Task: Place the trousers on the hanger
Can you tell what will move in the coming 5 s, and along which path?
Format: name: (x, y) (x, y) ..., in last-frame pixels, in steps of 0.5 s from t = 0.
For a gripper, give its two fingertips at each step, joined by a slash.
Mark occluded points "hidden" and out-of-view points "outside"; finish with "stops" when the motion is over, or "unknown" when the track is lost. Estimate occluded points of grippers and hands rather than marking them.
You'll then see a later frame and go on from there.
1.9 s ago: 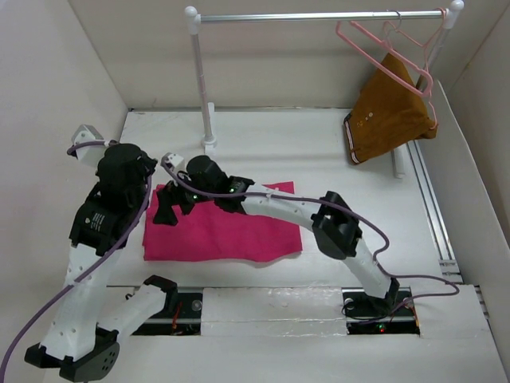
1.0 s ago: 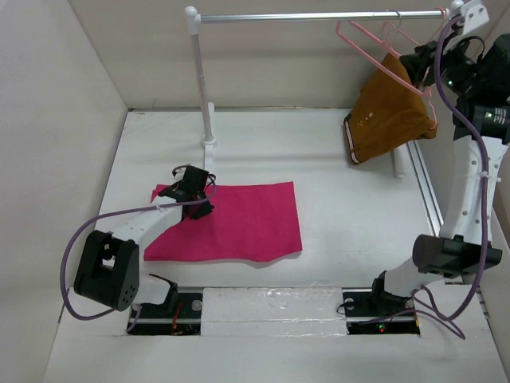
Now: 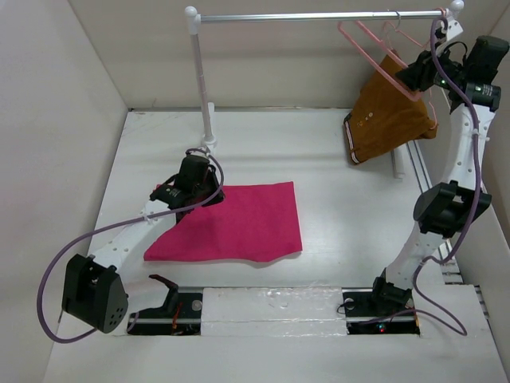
pink plastic hanger with metal hook: (382, 57) (369, 45) (363, 57) (337, 100) (318, 135) (315, 149) (309, 172) (305, 197) (301, 216) stops
robot's left gripper: (221, 196)/(224, 195) (221, 191)/(229, 189) (234, 139)/(248, 135) (288, 121)/(303, 119) (305, 131)/(319, 128) (316, 140)/(325, 137) (314, 165)/(316, 164) (304, 200)/(306, 199) (296, 219)/(298, 218) (294, 218)/(296, 217) (295, 222)/(297, 221)
robot's right gripper: (395, 73)/(401, 69) (380, 63)/(380, 62) (380, 84)/(381, 83) (348, 118)/(349, 118) (332, 151)/(333, 150) (323, 157)/(323, 156) (308, 186)/(328, 170) (318, 202)/(318, 202) (305, 210)/(305, 210) (298, 212)/(301, 210) (291, 213)/(297, 209)

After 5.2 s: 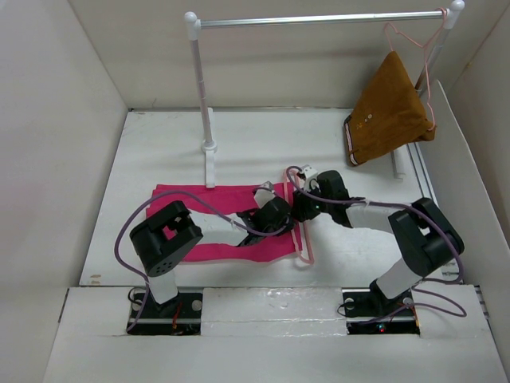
magenta trousers: (224, 223) (231, 221) (239, 218) (239, 219) (238, 219) (256, 216) (279, 214) (278, 218) (278, 219) (277, 216) (287, 196)
pink plastic hanger with metal hook: (296, 217) (295, 215) (293, 213) (289, 216) (290, 216) (285, 217) (277, 217) (273, 218) (273, 215) (276, 201) (287, 170)
robot's left gripper: (294, 223)/(296, 222) (293, 225)/(295, 224) (291, 221)/(293, 220) (288, 221)/(290, 220) (288, 221)/(290, 220) (282, 221)/(284, 221) (271, 222)/(274, 221) (266, 223)/(268, 222) (270, 220)/(272, 219) (278, 202)/(281, 201) (286, 162)/(289, 161)
robot's right gripper: (288, 214)/(296, 209) (291, 212)/(291, 212) (313, 201)/(313, 201) (310, 203)/(325, 197) (301, 223)/(304, 222) (318, 209)/(318, 209) (346, 204)/(346, 204) (348, 219)/(348, 219) (346, 228)/(348, 228) (337, 201)/(353, 193) (297, 194)/(306, 174)

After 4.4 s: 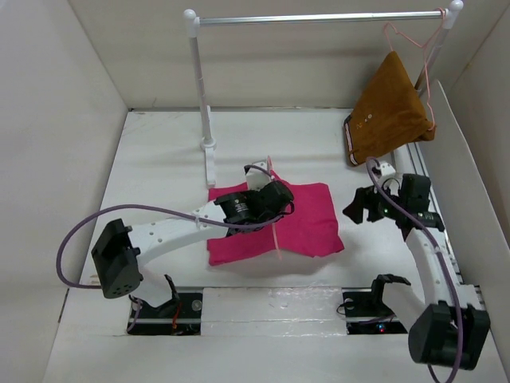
magenta trousers: (275, 219) (288, 196) (282, 199) (270, 187) (255, 172) (283, 188) (299, 201) (324, 169) (374, 113) (387, 104) (387, 101)
pink plastic hanger with metal hook: (274, 207) (287, 169) (286, 173) (280, 159) (272, 143) (277, 149) (284, 155) (316, 116) (377, 55) (394, 50) (400, 52)
robot's left gripper: (273, 209)/(275, 209) (286, 166)/(289, 165) (284, 168)/(287, 168) (285, 167)/(288, 166) (276, 159)/(279, 158) (269, 144)/(289, 140) (252, 137)/(271, 132) (249, 154)/(267, 149) (248, 167)/(266, 162) (245, 170)/(263, 165) (247, 172)/(266, 167)
robot's right gripper: (342, 211)/(359, 205) (305, 188)/(316, 170) (275, 210)/(281, 194) (262, 208)/(265, 203) (262, 205)/(264, 203) (285, 178)/(287, 177) (300, 158)/(301, 158) (343, 113)/(344, 112) (402, 56)/(402, 56) (416, 50)/(417, 50) (415, 60)/(416, 60)

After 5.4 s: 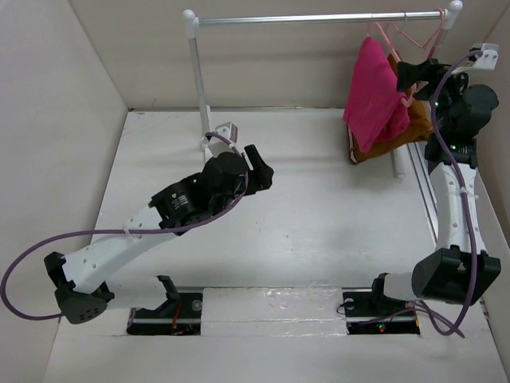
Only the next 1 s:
magenta trousers: (375, 97) (365, 86) (368, 90)
robot's left gripper: (251, 174)/(271, 170) (256, 179)/(278, 175) (237, 208)/(257, 205)
robot's right gripper: (402, 60)/(432, 64) (417, 103)/(454, 106) (348, 220)/(373, 217)

